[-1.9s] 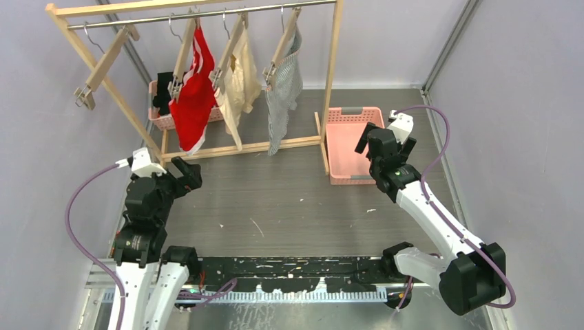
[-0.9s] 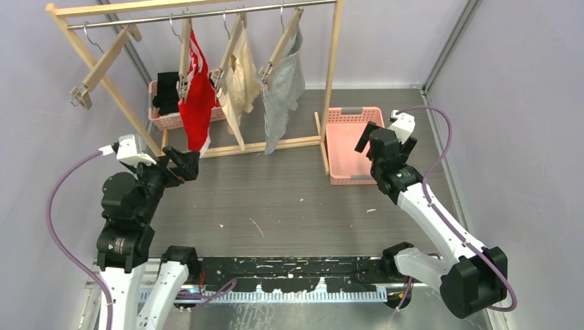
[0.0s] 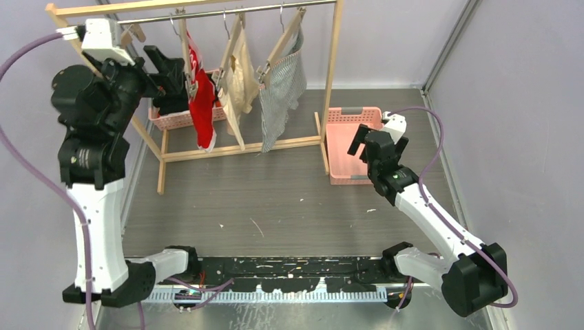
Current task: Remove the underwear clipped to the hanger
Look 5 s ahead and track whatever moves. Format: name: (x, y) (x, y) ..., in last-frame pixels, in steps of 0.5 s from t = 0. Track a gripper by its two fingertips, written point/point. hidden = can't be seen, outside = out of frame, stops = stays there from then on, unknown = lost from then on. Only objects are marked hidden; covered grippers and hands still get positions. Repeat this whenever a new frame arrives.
red underwear: (202, 100) (202, 97) (197, 97) (191, 93) (187, 89) (192, 81) (189, 80) (193, 103) (216, 178) (239, 202) (265, 202)
wooden clip hanger: (186, 52) (184, 51) (182, 51) (180, 50) (177, 49) (173, 48) (168, 49) (174, 68) (207, 144) (238, 174) (254, 179)
robot's left gripper: (144, 59)/(182, 58) (161, 59)/(196, 58) (162, 56)/(188, 55) (166, 61)/(186, 60) (172, 60)/(175, 60) (169, 55)/(172, 55) (165, 60)/(169, 60) (170, 90)/(174, 90) (199, 160)/(201, 160) (229, 186)/(230, 186) (243, 187)/(244, 189)
robot's right gripper: (357, 142)/(384, 150) (350, 143)/(378, 150) (347, 144)/(374, 150) (345, 146)/(372, 151) (341, 148)/(368, 152) (338, 150)/(365, 153) (335, 153)/(362, 156) (335, 152)/(362, 155) (331, 152)/(358, 153) (312, 153)/(337, 146) (288, 148)/(306, 129)

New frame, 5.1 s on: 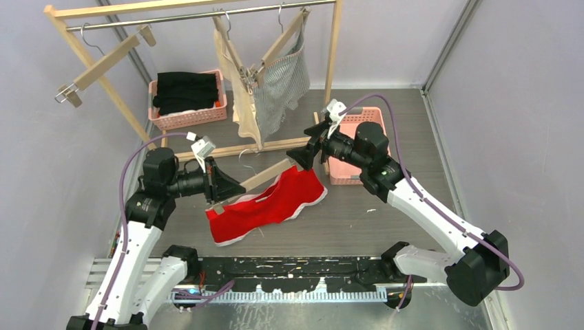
red underwear: (269, 202) (266, 198) (269, 196) (270, 196) (239, 220) (248, 218) (256, 216) (263, 215) (267, 215) stops
wooden clip hanger: (255, 180) (258, 175) (260, 172) (262, 170) (263, 170) (263, 164) (267, 156) (270, 151) (272, 149) (267, 144) (266, 142)
beige underwear: (242, 88) (244, 88) (243, 85) (240, 82) (237, 82) (235, 82) stops
robot's left gripper: (244, 187)/(245, 188) (244, 182)/(245, 184) (246, 180)/(247, 181) (247, 179)/(248, 180) (248, 180)/(248, 181) (248, 173)/(249, 175) (252, 167)/(253, 169) (257, 164)/(258, 165) (258, 162)/(259, 164) (253, 158)/(254, 159) (254, 158)/(255, 160)
robot's right gripper: (287, 151)/(303, 131) (302, 154)/(311, 131) (300, 156)/(301, 138) (295, 155)/(295, 147) (293, 158)/(292, 145) (288, 159)/(289, 141) (272, 156)/(274, 137) (266, 140)/(267, 128) stops

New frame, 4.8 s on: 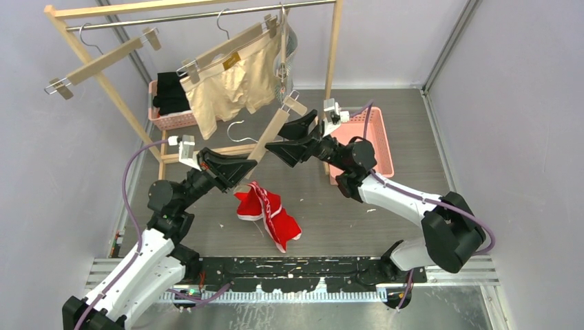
wooden clip hanger: (266, 142) (266, 143) (266, 145) (268, 147) (271, 148) (274, 146) (275, 146) (274, 147) (271, 145) (248, 142) (204, 149)
robot's left gripper: (254, 158)/(255, 159) (256, 161)/(256, 162) (256, 159)/(257, 161) (249, 162)/(255, 173) (250, 171)/(256, 182) (252, 176)/(258, 183) (254, 176)/(258, 183) (253, 167)/(259, 178) (261, 174)/(262, 175) (244, 169)/(245, 171) (196, 182)/(197, 183)
robot's right gripper: (265, 144)/(269, 128) (265, 135)/(268, 124) (264, 131)/(264, 128) (265, 136)/(265, 134) (267, 137)/(267, 134) (269, 136)/(269, 133) (270, 135)/(270, 132) (269, 138)/(270, 135) (268, 139)/(268, 136) (267, 155)/(273, 139) (268, 198)/(284, 179)

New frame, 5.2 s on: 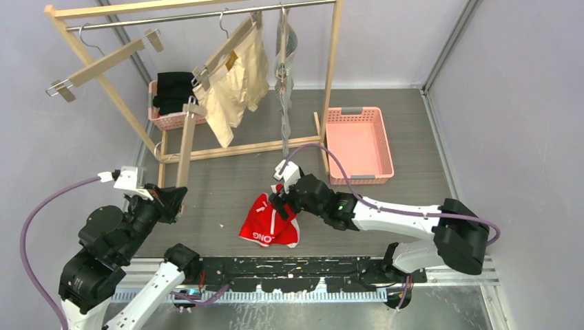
red underwear: (271, 220) (271, 220) (287, 202) (323, 167) (368, 148) (370, 141) (371, 148) (367, 149) (364, 149) stops
wooden clip hanger: (185, 155) (159, 154) (168, 133) (170, 103) (166, 72) (168, 61) (154, 57) (137, 55) (131, 53) (132, 56) (134, 60)
robot's left gripper: (182, 186)/(184, 186) (159, 187)/(161, 186) (171, 163)/(173, 163) (164, 127)/(166, 127) (159, 101)/(161, 101) (162, 86)/(165, 86) (148, 83)/(151, 84) (134, 79)/(137, 79) (128, 74)/(134, 74) (120, 71)/(130, 70) (101, 70)/(120, 69)
robot's right gripper: (273, 205)/(288, 187) (275, 224)/(283, 213) (290, 191)/(291, 190) (331, 164)/(333, 164) (374, 150)/(375, 150) (372, 141)/(374, 141) (375, 144)/(376, 145) (371, 146)/(373, 147) stops

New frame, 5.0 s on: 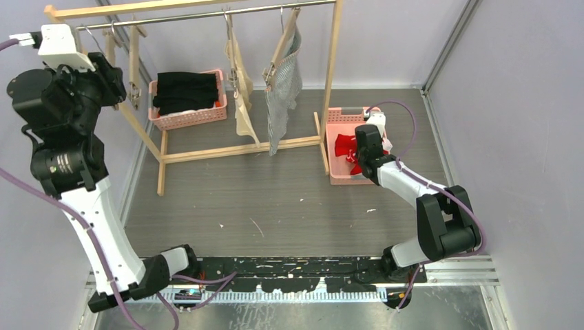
robot's left gripper: (99, 69)/(119, 68) (133, 55)/(144, 56) (224, 56)/(236, 63) (225, 50)/(244, 57) (234, 49)/(252, 54) (226, 46)/(245, 50) (222, 46)/(242, 49) (225, 40)/(245, 41) (229, 37)/(249, 37) (223, 43)/(243, 43) (216, 46)/(236, 46)
robot's right gripper: (366, 148)/(370, 148) (356, 145)/(371, 146) (354, 135)/(372, 137) (353, 139)/(370, 140) (352, 142)/(368, 143) (351, 142)/(367, 143) (351, 142)/(366, 143) (347, 143)/(362, 143) stops

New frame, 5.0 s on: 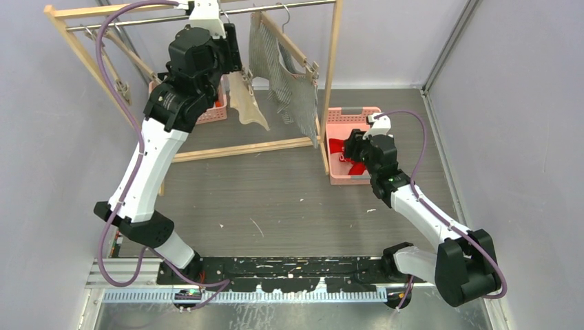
beige underwear: (241, 77) (239, 76) (235, 76) (237, 75) (233, 73) (225, 94) (221, 147) (233, 200) (252, 208) (257, 213) (234, 229)
wooden clip hanger: (235, 44) (232, 44) (228, 44) (232, 43) (226, 42) (218, 64) (214, 117) (228, 174) (250, 189) (259, 188) (260, 188)
robot's left gripper: (216, 46)/(236, 45) (216, 50)/(232, 50) (222, 52)/(225, 52) (227, 49)/(230, 49) (219, 47)/(222, 47) (209, 69)/(212, 69) (209, 139)/(211, 140) (224, 181)/(226, 183) (242, 190)/(244, 192) (249, 189)/(250, 191) (251, 188)/(252, 190)
robot's right gripper: (345, 141)/(359, 141) (346, 141)/(359, 141) (346, 141)/(360, 141) (347, 141)/(360, 141) (346, 142)/(359, 142) (345, 142)/(359, 142) (335, 142)/(353, 141) (315, 148)/(328, 138) (306, 171)/(308, 153) (297, 177)/(297, 160) (295, 178)/(294, 161)

